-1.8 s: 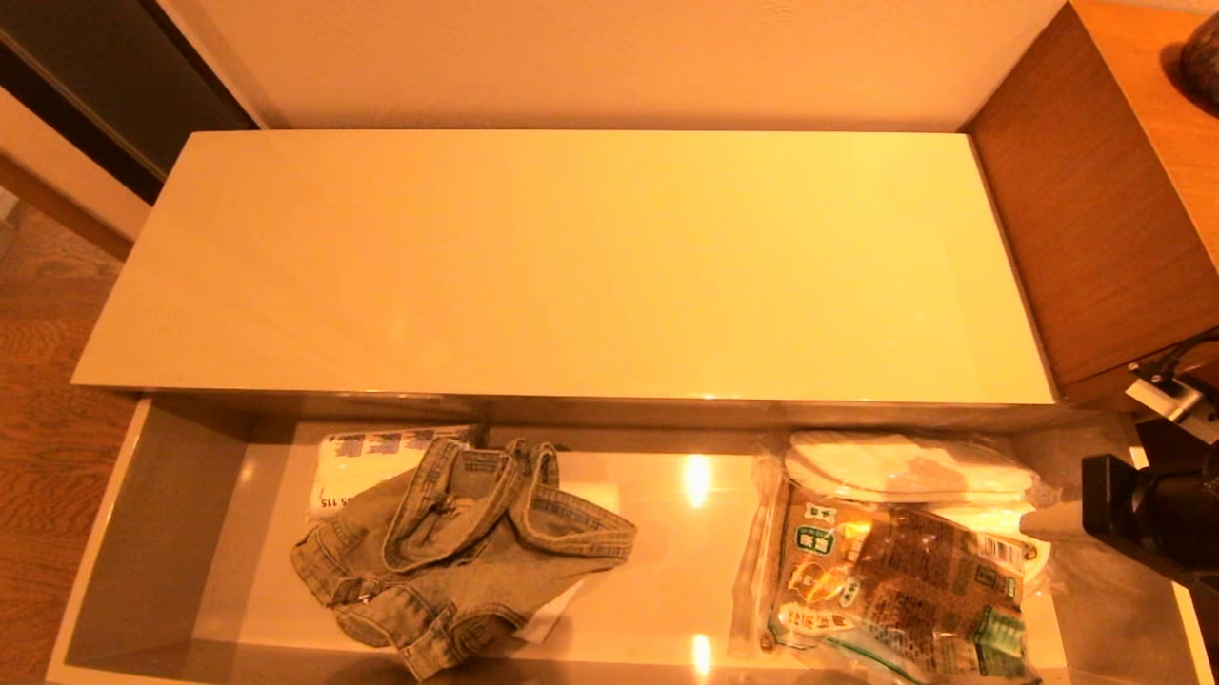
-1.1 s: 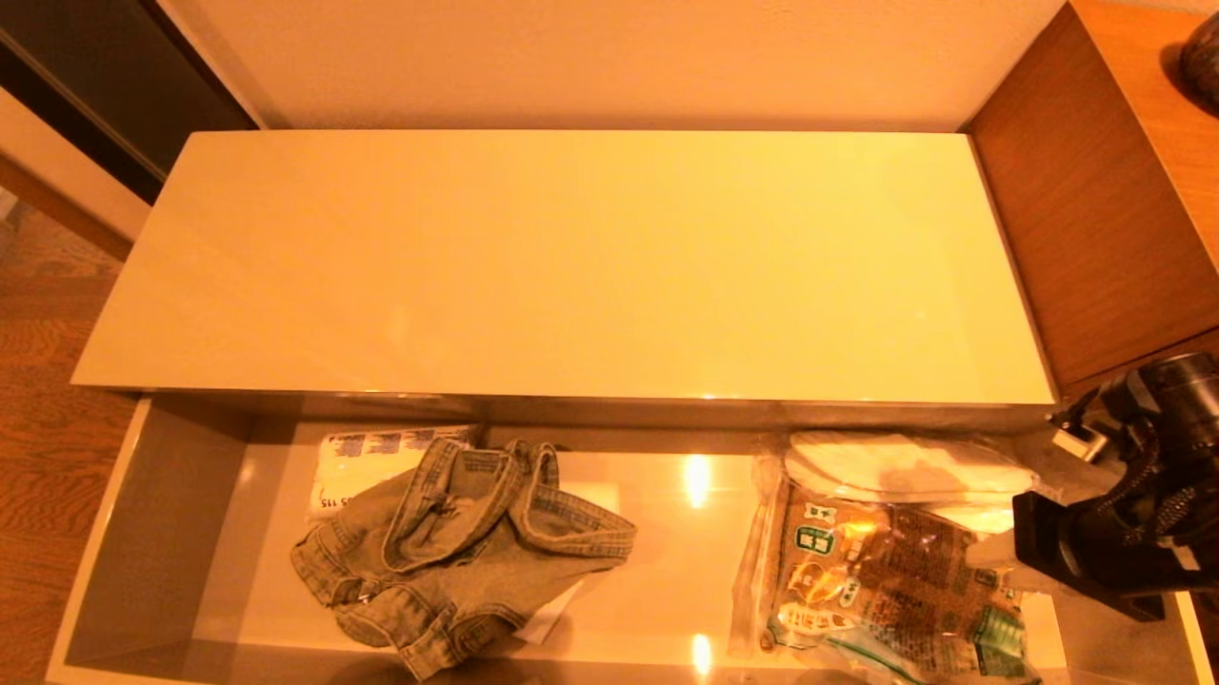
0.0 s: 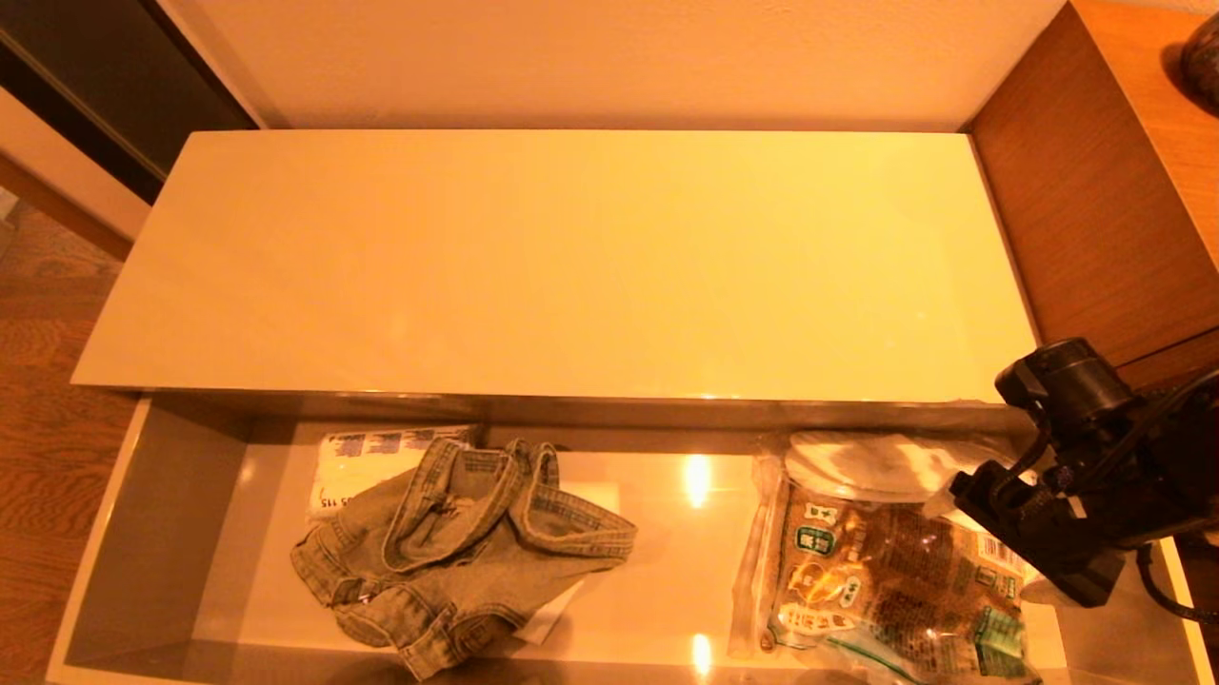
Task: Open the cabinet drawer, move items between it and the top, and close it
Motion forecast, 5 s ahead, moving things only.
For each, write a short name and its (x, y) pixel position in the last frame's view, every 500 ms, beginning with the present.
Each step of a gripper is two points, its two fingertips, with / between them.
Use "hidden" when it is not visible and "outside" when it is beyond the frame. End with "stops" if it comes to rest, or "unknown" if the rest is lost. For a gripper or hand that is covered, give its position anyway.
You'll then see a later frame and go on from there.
right gripper: (920, 514)/(924, 502) (898, 501)/(903, 489) (886, 493)/(891, 481) (888, 489)/(894, 477) (894, 477)/(900, 465) (890, 508)/(896, 496) (921, 502)/(925, 491) (961, 521)/(967, 505) (1014, 568)/(1024, 531) (1054, 603)/(1050, 519) (1116, 643)/(1082, 527)

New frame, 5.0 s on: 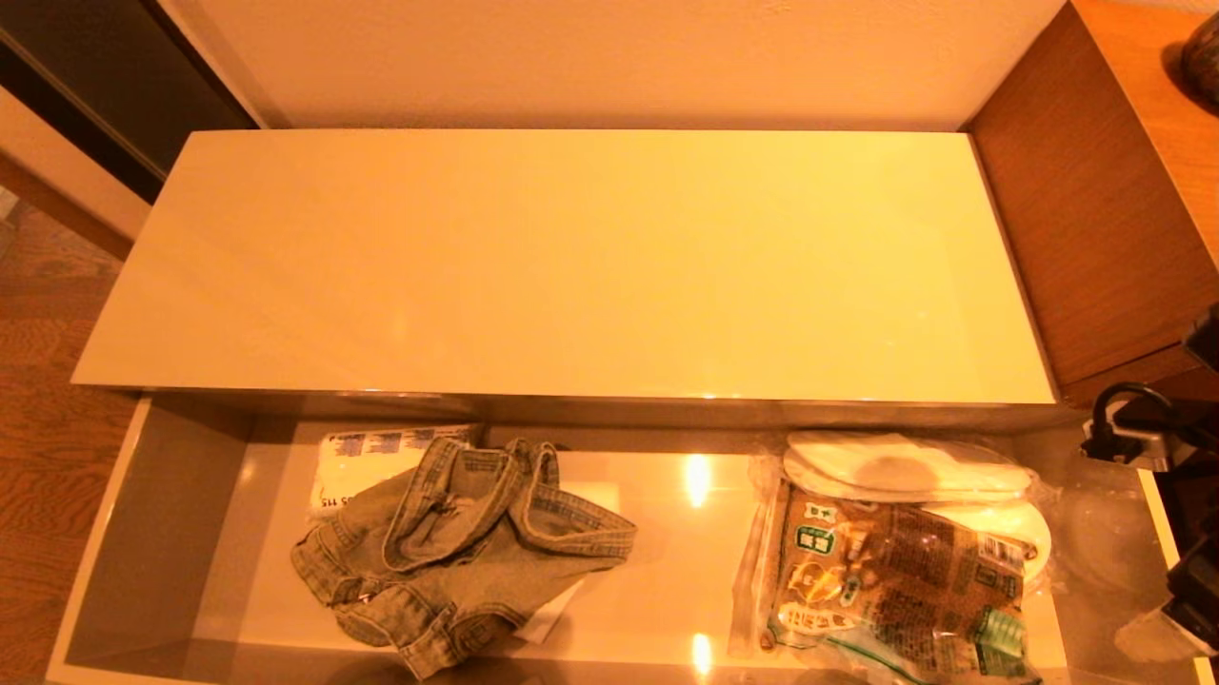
white slippers in plastic wrap: (907, 470) (907, 470) (907, 470) (907, 470) (907, 470) (909, 472) (909, 470) (968, 441) (1027, 412) (1078, 382) (1023, 346)
right gripper: (1116, 643)/(1082, 527) (1015, 556)/(1025, 487) (954, 569)/(966, 491) (926, 553)/(940, 481) (884, 537)/(899, 470) (878, 511)/(887, 476) (878, 497)/(882, 483) (944, 463)/(948, 449) (1009, 429)/(1014, 415) (1063, 391)/(1069, 375) (968, 292)/(976, 279)

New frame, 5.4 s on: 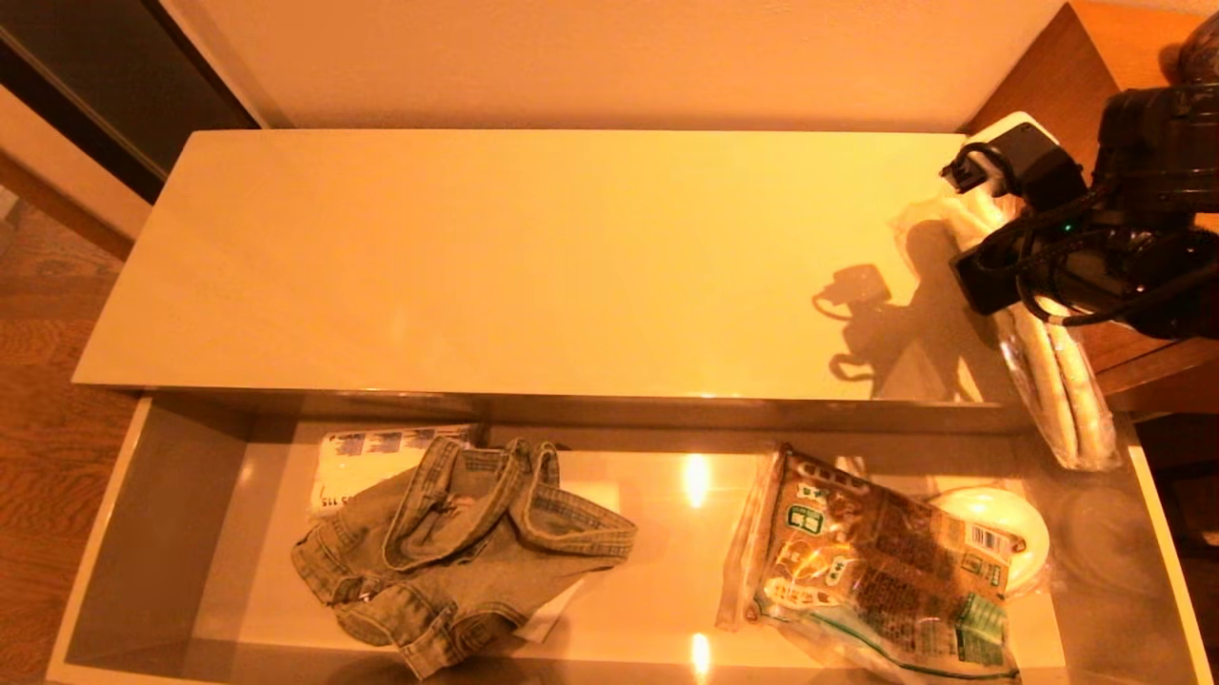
white slippers in plastic wrap: (1021, 320) (1044, 273) (1044, 282) (1021, 292) (971, 310) stops
right gripper: (958, 263)/(966, 251) (999, 218)/(1007, 207) (1000, 228)/(1008, 217) (985, 238)/(1013, 200) (952, 245)/(1015, 196) (1051, 297)/(1109, 240) (1110, 327)/(1166, 266) outside outside outside outside

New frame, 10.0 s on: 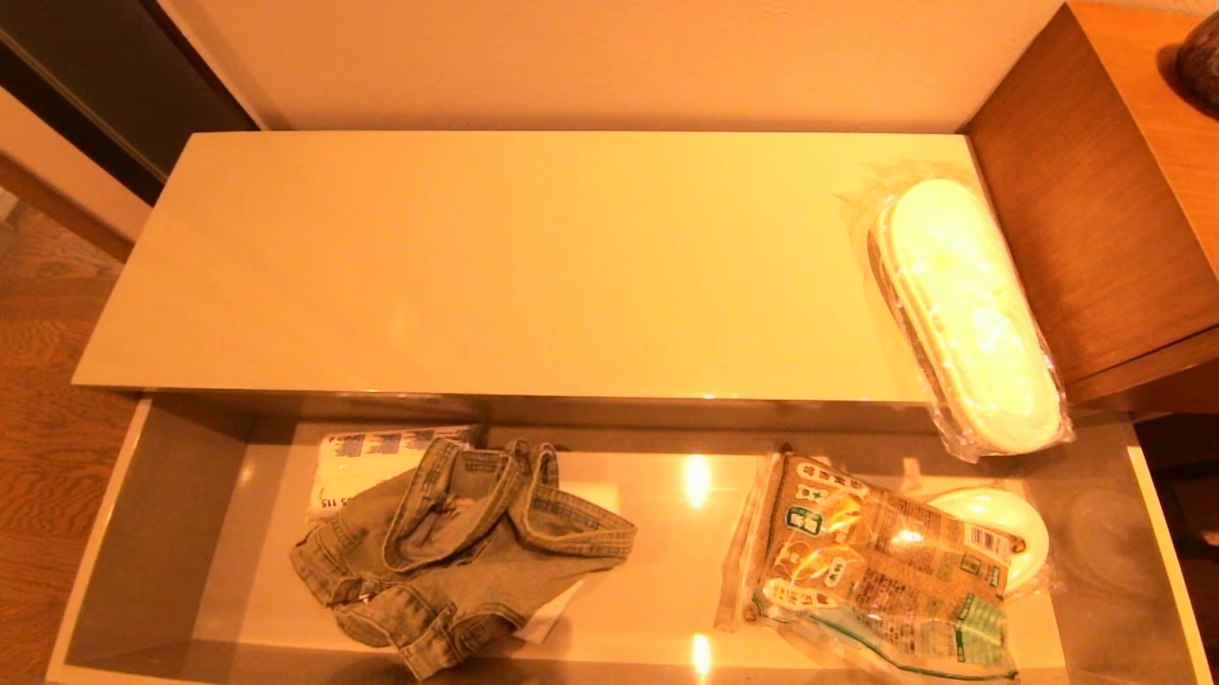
white slippers in plastic wrap: (968, 316) (968, 316) (968, 316) (990, 331) (1041, 366) stops
denim shorts: (457, 550) (457, 550) (457, 550) (469, 567) (495, 604) (497, 606) (500, 604) (504, 601) (508, 595) (506, 575) (484, 534)
brown printed snack bag: (882, 569) (882, 569) (882, 569) (898, 586) (936, 625) stops
left gripper: outside outside outside (441, 592)/(412, 518) (481, 596)/(447, 535) (492, 621)/(443, 559) (515, 607)/(456, 555) (525, 580)/(478, 548) (496, 560)/(488, 549) (451, 533)/(446, 522) (419, 416)/(415, 404)

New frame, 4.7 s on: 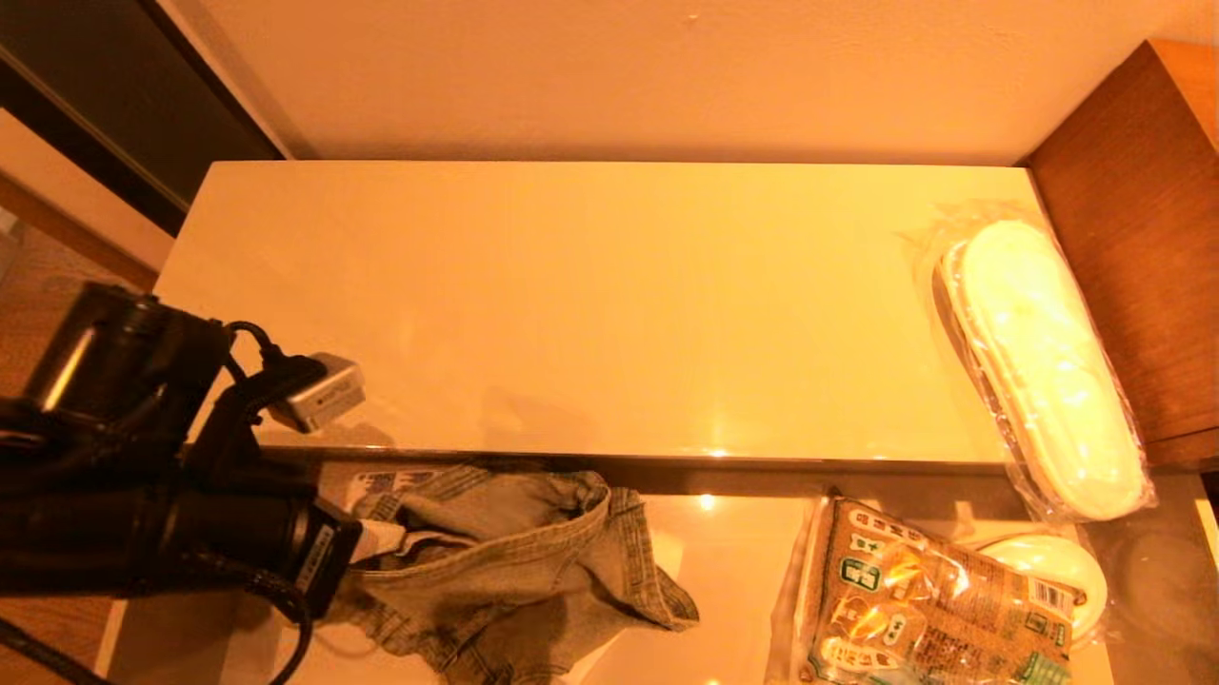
denim shorts: (499, 575) (471, 503) (404, 343) (404, 287) (443, 262) (483, 238) (487, 253) (487, 263) (486, 274) (486, 286) (486, 289)
left gripper: (409, 540)/(406, 529) (422, 343)/(418, 332) (413, 145)/(409, 133) outside outside (524, 211)/(516, 202) (517, 270)/(509, 259) (511, 300)/(493, 277) (498, 326)/(468, 285) (488, 359)/(451, 302) (495, 373)/(450, 304)

